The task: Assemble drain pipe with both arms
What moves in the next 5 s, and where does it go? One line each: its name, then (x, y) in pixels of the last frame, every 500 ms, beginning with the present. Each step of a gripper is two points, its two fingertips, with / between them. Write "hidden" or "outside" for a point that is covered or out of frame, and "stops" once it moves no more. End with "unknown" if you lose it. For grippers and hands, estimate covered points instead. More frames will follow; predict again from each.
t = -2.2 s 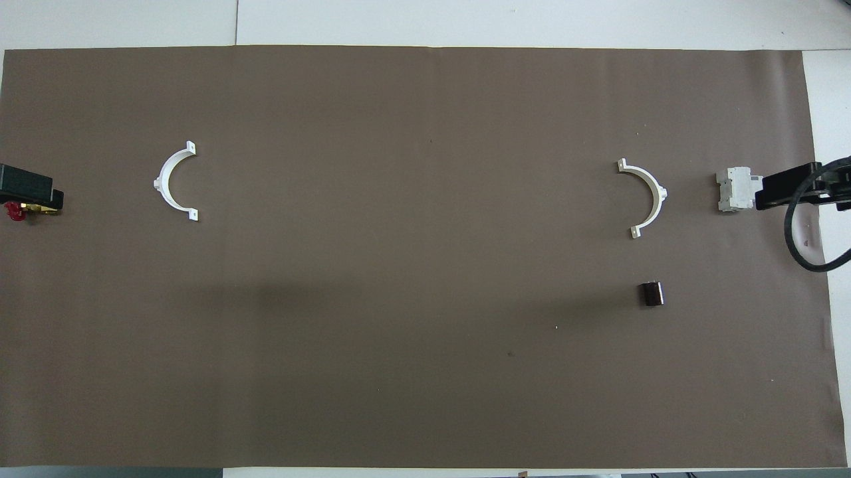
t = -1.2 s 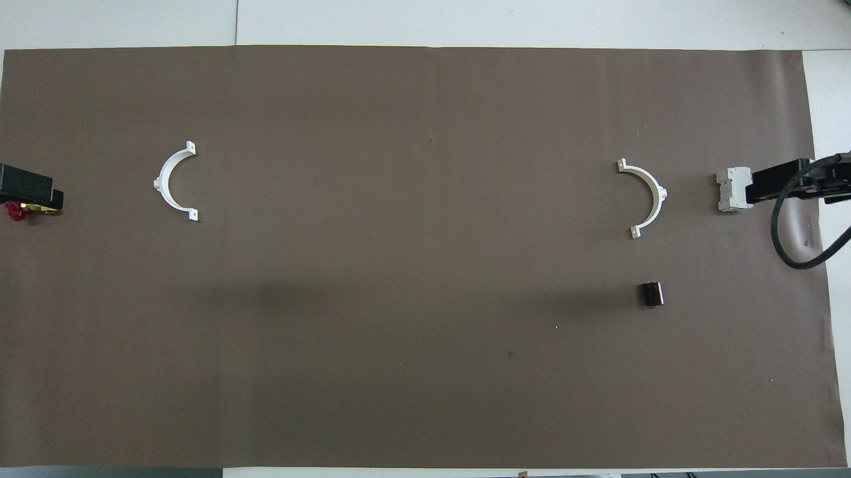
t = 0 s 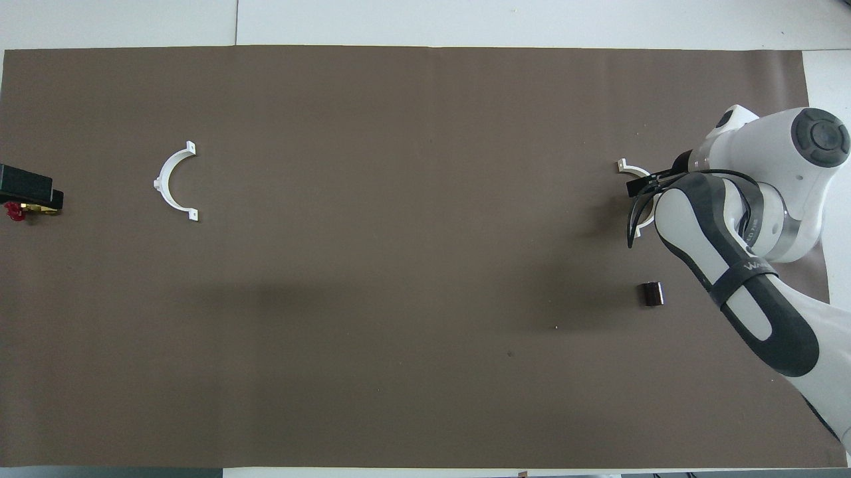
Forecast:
white half-ring pipe clamp: (177, 181) (177, 181) (177, 181) (177, 181) (176, 181) (176, 182) (173, 184) (165, 180) (162, 167) (207, 165) (277, 171)
white half-ring pipe clamp: (644, 198) (644, 198) (644, 198) (644, 198) (605, 186) (555, 170) (465, 187) (428, 196) (424, 204) (423, 210) (424, 212)
robot's left gripper: (53, 199)/outside (56, 193)/outside (108, 189)/(47, 191) (150, 180)/(97, 181) (174, 184)/(126, 185) (167, 184)/(139, 186) (159, 185)/(148, 185) (154, 180)/(144, 181) (143, 171)/(132, 172) (191, 161)/(179, 163) (269, 175)/(257, 177)
robot's right gripper: (675, 180)/(631, 189) (675, 182)/(642, 191) (671, 186)/(644, 194) (667, 188)/(645, 195) (658, 189)/(648, 192) (591, 161)/(580, 163) (468, 190)/(457, 190) (445, 193)/(434, 193) (442, 205)/(431, 205) (444, 209)/(433, 210) (448, 207)/(428, 209)

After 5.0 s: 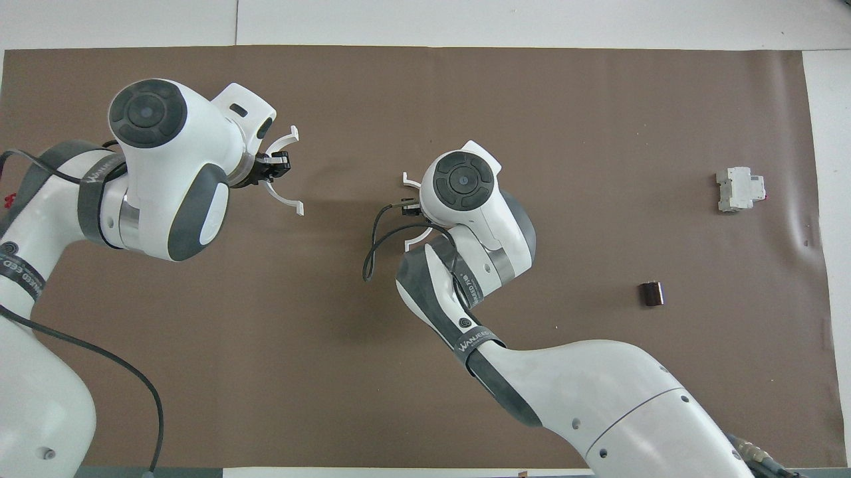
white half-ring pipe clamp: (278, 171) (346, 184) (372, 197) (380, 206) (385, 210) stops
robot's left gripper: (269, 175)/(258, 177) (331, 188)/(321, 191) (358, 200)/(348, 202) (369, 208)/(359, 209) (376, 217)/(366, 218) (376, 217)/(366, 218) (374, 213)/(364, 214) (375, 211)/(365, 213) (380, 210)/(362, 213) (382, 196)/(337, 204) (282, 164)/(230, 172)
robot's right gripper: (448, 207)/(428, 209) (537, 157)/(485, 160) (681, 162)/(619, 162) (794, 192)/(722, 189) (792, 196)/(719, 195) (807, 202)/(732, 200) (812, 199)/(739, 196) (838, 199)/(763, 193) stops

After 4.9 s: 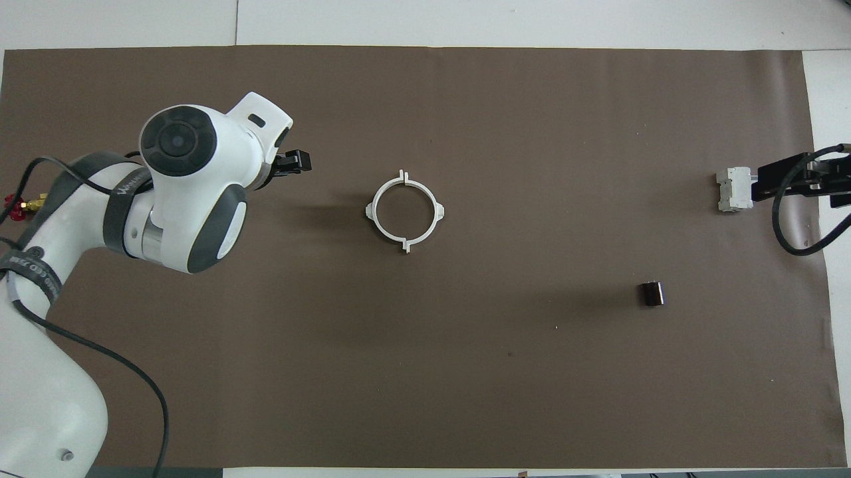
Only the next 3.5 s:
robot's left gripper: (296, 166)/(245, 175) (219, 163)/(165, 171) (126, 171)/(64, 180) (21, 188)/outside stops

